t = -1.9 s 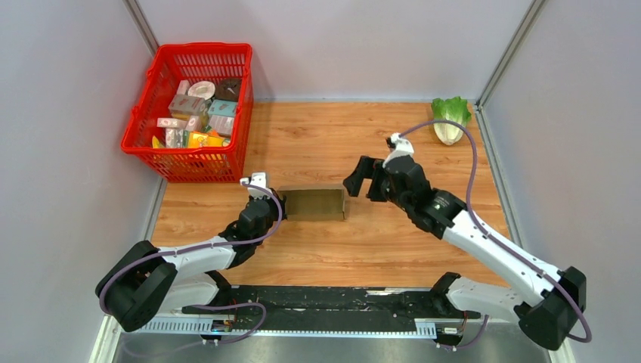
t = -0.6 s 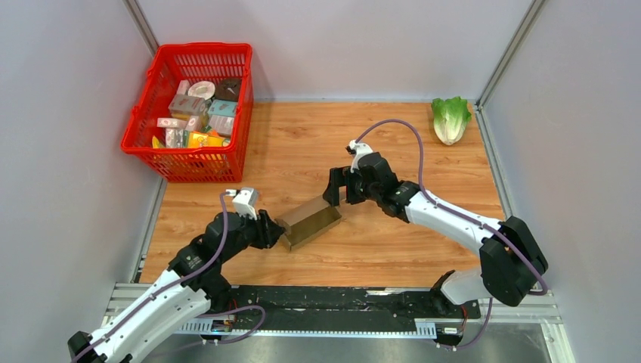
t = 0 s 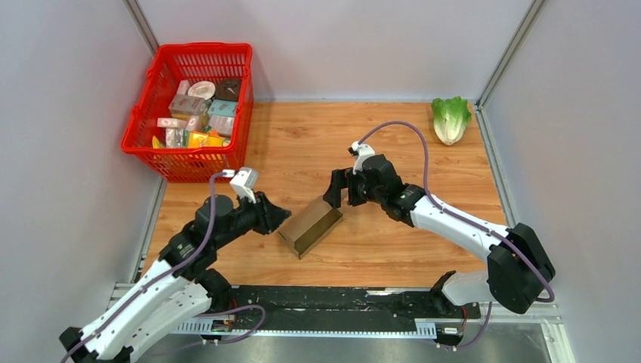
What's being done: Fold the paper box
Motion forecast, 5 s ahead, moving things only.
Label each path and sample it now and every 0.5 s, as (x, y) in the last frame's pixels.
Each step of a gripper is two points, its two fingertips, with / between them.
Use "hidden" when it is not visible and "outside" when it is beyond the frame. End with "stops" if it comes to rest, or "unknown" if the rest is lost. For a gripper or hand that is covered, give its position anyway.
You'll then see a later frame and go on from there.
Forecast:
brown cardboard box: (311, 227) (314, 227) (315, 227) (315, 227) (312, 222) (308, 223) (305, 217) (302, 219) (298, 213) stops
robot's left gripper: (287, 210)/(291, 211) (314, 223)/(316, 224) (314, 236)/(317, 237) (314, 221)/(317, 221) (311, 238)/(312, 238) (312, 218)/(314, 218) (311, 234)/(312, 234) (307, 210)/(308, 210) (309, 228)/(309, 228) (278, 217)/(285, 217) (256, 232)/(270, 229)
robot's right gripper: (325, 196)/(348, 190) (326, 195)/(350, 189) (327, 200)/(351, 194) (324, 205)/(347, 199) (325, 209)/(347, 204) (325, 210)/(346, 204) (324, 211)/(344, 204) (321, 208)/(342, 202) (319, 204)/(340, 198) (301, 183)/(320, 175) (303, 191)/(312, 187)

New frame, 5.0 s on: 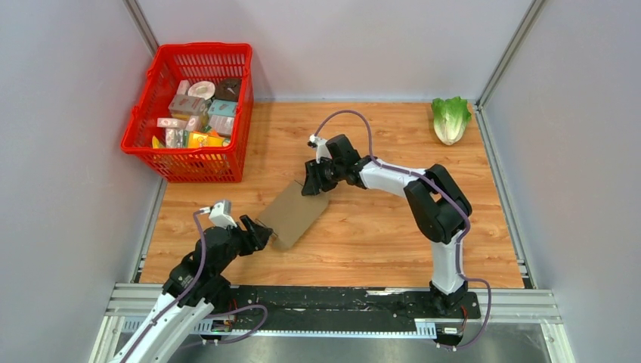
robot's left gripper: (256, 232)/(270, 229) (261, 235)/(276, 230) (264, 228)/(278, 221) (269, 218)/(281, 210) (269, 221)/(279, 210) (270, 225)/(280, 212) (278, 218)/(283, 208) (275, 220)/(280, 211) (275, 228)/(276, 218) (273, 234)/(273, 222) (272, 235)/(272, 223)
robot's right gripper: (304, 191)/(312, 188) (316, 198)/(319, 197) (326, 194)/(327, 194) (325, 194)/(326, 194) (325, 193)/(326, 193) (325, 193)/(326, 193) (325, 193)/(326, 193) (325, 196)/(344, 192) (299, 249)/(310, 217) (293, 243)/(301, 215) (289, 239)/(294, 221)

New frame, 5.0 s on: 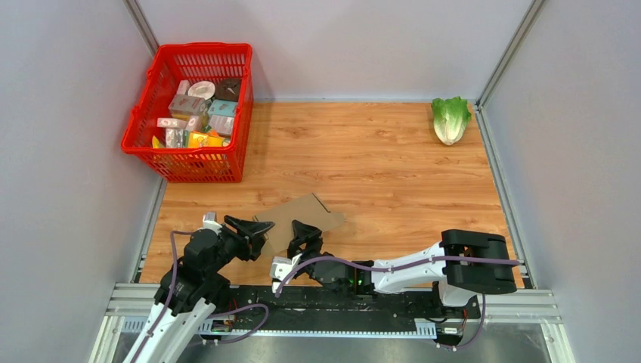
brown cardboard box: (297, 223) (303, 223) (316, 230) (340, 243) stops
robot's left gripper: (272, 235)/(272, 223) (259, 236)/(260, 221) (231, 232)/(241, 223) (265, 226)/(275, 225) (287, 222)/(294, 224) (301, 229)/(310, 234) (302, 233)/(311, 237) (306, 234)/(313, 238) (304, 237)/(313, 242) (305, 240)/(312, 244) (308, 243)/(308, 243)
robot's right gripper: (289, 239)/(294, 221) (292, 237)/(297, 223) (303, 239)/(309, 221) (330, 250)/(337, 235) (328, 254)/(340, 232) (333, 254)/(347, 232) (332, 256)/(346, 234) stops

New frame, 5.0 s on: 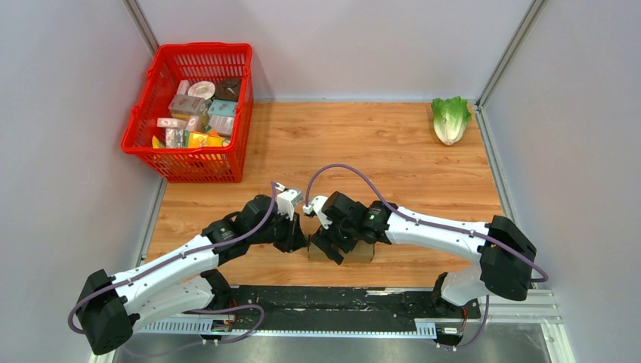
robot's right gripper: (330, 257)/(343, 236) (330, 257)/(343, 236) (328, 257)/(341, 236) (328, 252)/(346, 231) (360, 243)/(384, 231) (371, 248)/(382, 245) (368, 248)/(370, 248) (364, 251)/(364, 251) stops

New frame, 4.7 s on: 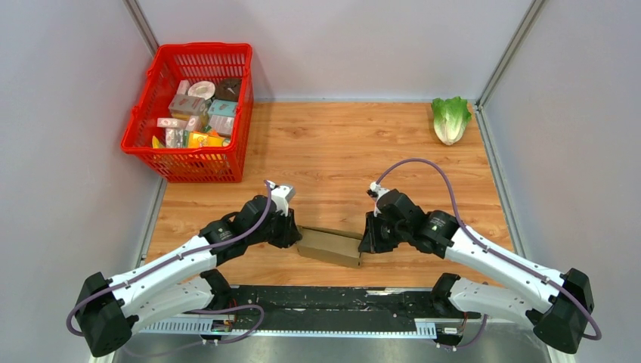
brown cardboard box: (330, 247) (329, 246) (327, 246) (328, 247) (329, 249) (330, 250) (329, 247) (324, 232) (327, 213) stops
robot's left gripper: (299, 236)/(301, 236) (296, 238)/(300, 240) (281, 235)/(292, 240) (271, 217)/(289, 215) (275, 222)/(287, 222) (292, 237)/(295, 237) (294, 247)/(296, 247) (291, 248)/(293, 248) (282, 228)/(288, 230) (282, 207)/(299, 208) (297, 208)/(308, 207)
robot's right gripper: (359, 249)/(359, 249) (358, 253)/(361, 253) (350, 250)/(372, 244) (359, 230)/(381, 243) (356, 257)/(375, 262) (352, 278)/(367, 271) (342, 281)/(352, 277) (349, 231)/(364, 231) (354, 227)/(376, 224) (354, 216)/(375, 220) (347, 209)/(359, 214)

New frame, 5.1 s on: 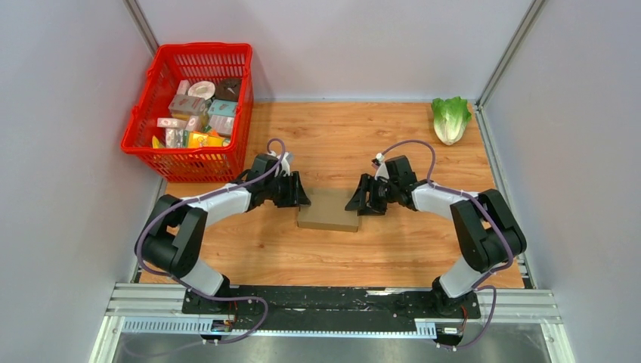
brown cardboard box: (329, 210) (323, 191) (316, 200) (311, 207) (319, 211) (318, 211) (317, 209) (318, 204) (319, 200) (314, 195) (311, 196)
robot's left gripper: (301, 204)/(310, 203) (297, 189)/(302, 190) (289, 205)/(295, 207) (284, 210)/(295, 213) (280, 204)/(294, 201) (281, 212)/(295, 205) (287, 207)/(301, 201) (287, 204)/(301, 199) (293, 197)/(299, 196) (287, 188)/(293, 189) (284, 196)/(290, 198)
robot's right gripper: (346, 208)/(357, 211) (339, 201)/(352, 197) (334, 216)/(347, 204) (325, 219)/(349, 202) (335, 192)/(361, 192) (331, 205)/(352, 214) (330, 206)/(348, 211) (336, 200)/(353, 205) (335, 197)/(347, 198) (328, 197)/(342, 188) (325, 208)/(342, 197)

